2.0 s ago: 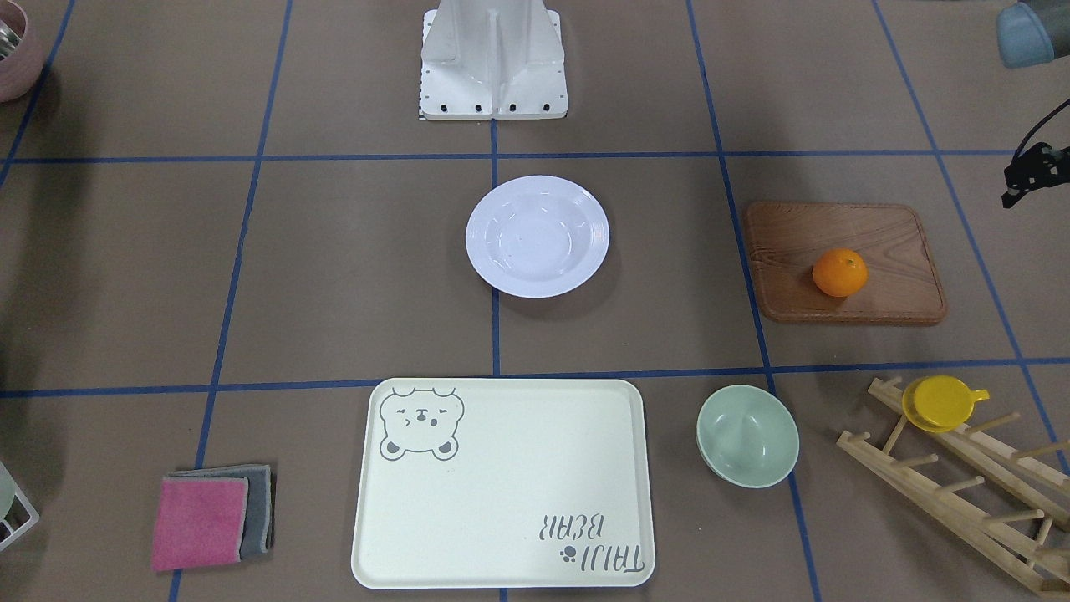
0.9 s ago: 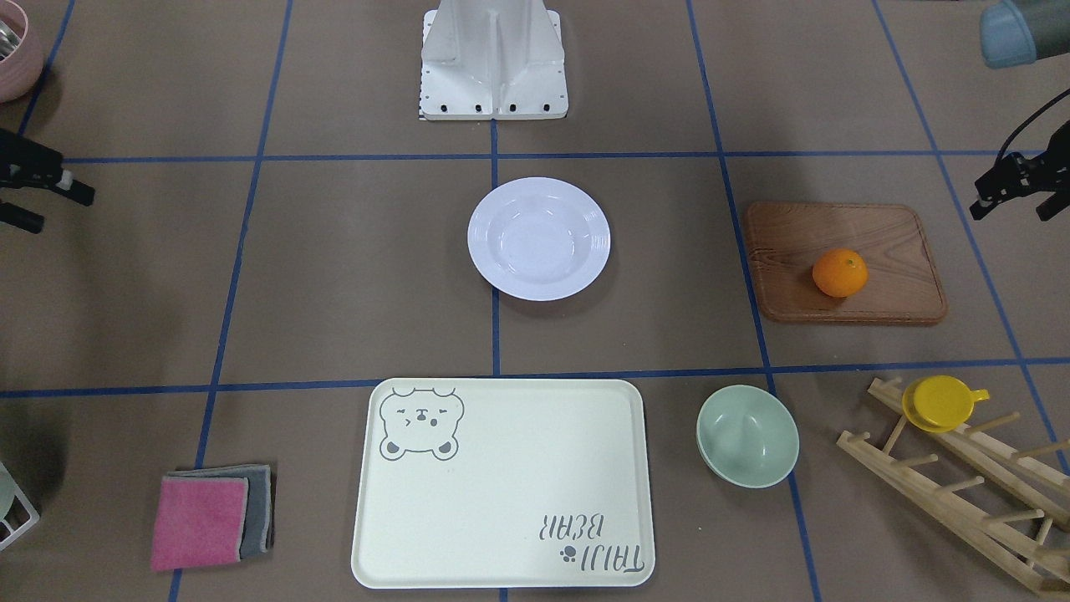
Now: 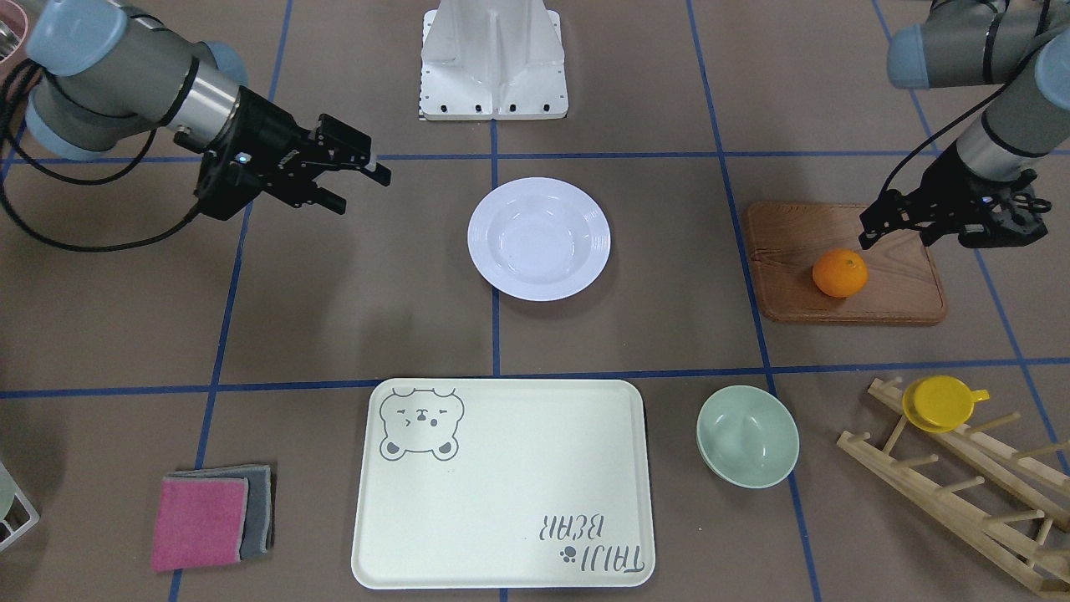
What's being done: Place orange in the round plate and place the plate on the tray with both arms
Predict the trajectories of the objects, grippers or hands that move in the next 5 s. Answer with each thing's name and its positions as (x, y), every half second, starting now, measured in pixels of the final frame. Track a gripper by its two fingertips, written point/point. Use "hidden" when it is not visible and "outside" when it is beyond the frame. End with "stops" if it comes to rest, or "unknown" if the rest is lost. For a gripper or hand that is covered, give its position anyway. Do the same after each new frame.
orange: (839, 273) (839, 273) (839, 273) (839, 273) (839, 273) (829, 268) (787, 257) (703, 243) (620, 229) (569, 225) (563, 236)
robot's left gripper: (923, 241)/(866, 242) (900, 261)/(844, 264) (888, 275)/(834, 279) (873, 282)/(822, 286) (863, 281)/(816, 285) (852, 278)/(812, 280) (801, 264)/(760, 268) (686, 248)/(644, 255) (615, 225)/(573, 233) (587, 230)/(546, 237) (591, 235)/(539, 242)
robot's right gripper: (388, 180)/(347, 208) (431, 170)/(393, 198) (434, 168)/(396, 197) (435, 169)/(396, 197) (435, 169)/(396, 197) (436, 173)/(398, 201) (456, 197)/(422, 227) (486, 210)/(453, 238) (488, 217)/(454, 242) (493, 215)/(459, 239) (500, 213)/(465, 237)

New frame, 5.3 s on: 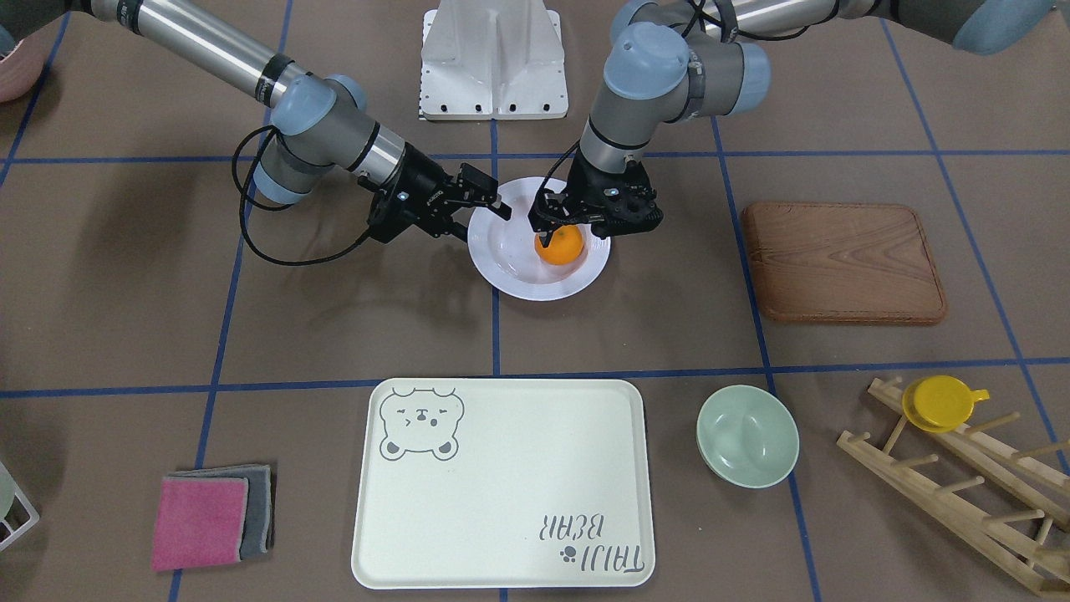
orange: (560, 242) (575, 240) (589, 238) (594, 286) (595, 354) (580, 403) (558, 444) (536, 486) (528, 487) (521, 482) (518, 480)
white round plate: (538, 237) (551, 235) (563, 233) (567, 275) (567, 336) (554, 381) (536, 421) (518, 461) (512, 466) stops
robot's left gripper: (601, 235)/(548, 242) (652, 230)/(597, 233) (716, 233)/(661, 233) (742, 232)/(686, 231) (831, 247)/(770, 241) (881, 258)/(817, 249) (886, 258)/(822, 249) (888, 257)/(824, 249) (895, 255)/(830, 248) (924, 255)/(858, 245) (1001, 254)/(934, 241)
robot's right gripper: (509, 217)/(474, 240) (516, 216)/(492, 233) (512, 220)/(511, 221) (518, 220)/(517, 221) (516, 273)/(516, 274) (489, 378)/(488, 378) (487, 396)/(486, 396) (478, 404)/(476, 403) (468, 384)/(427, 377) (315, 328)/(239, 335) (113, 312)/(23, 332)

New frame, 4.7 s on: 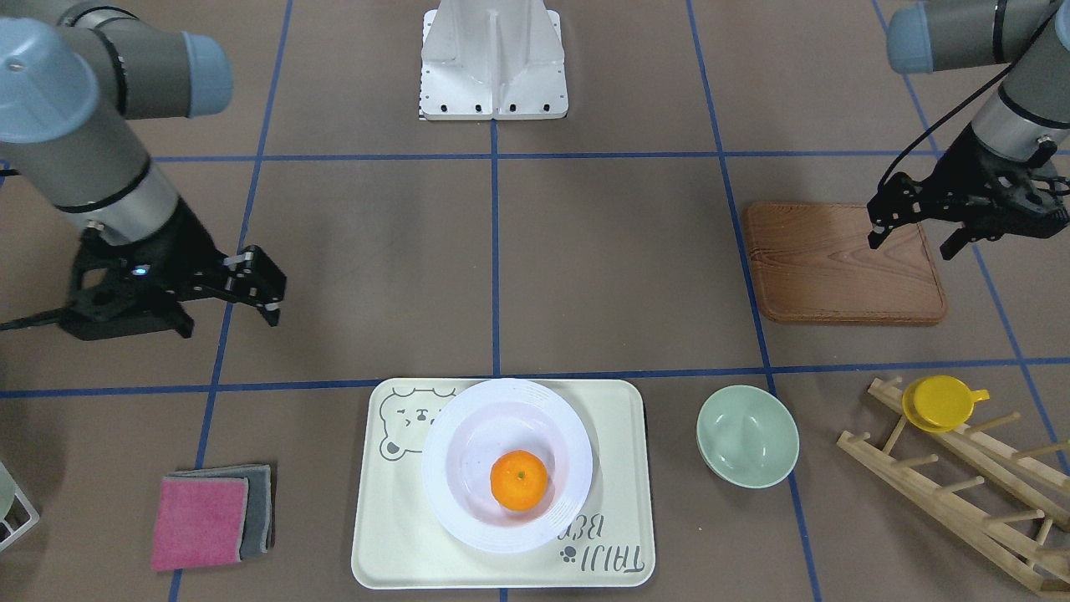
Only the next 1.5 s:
robot's left gripper: (956, 254)/(889, 243) (1032, 249)/(964, 236) outside/(1008, 220) outside/(1033, 204)
robot's right gripper: (229, 317)/(147, 332) (23, 303)/outside outside outside

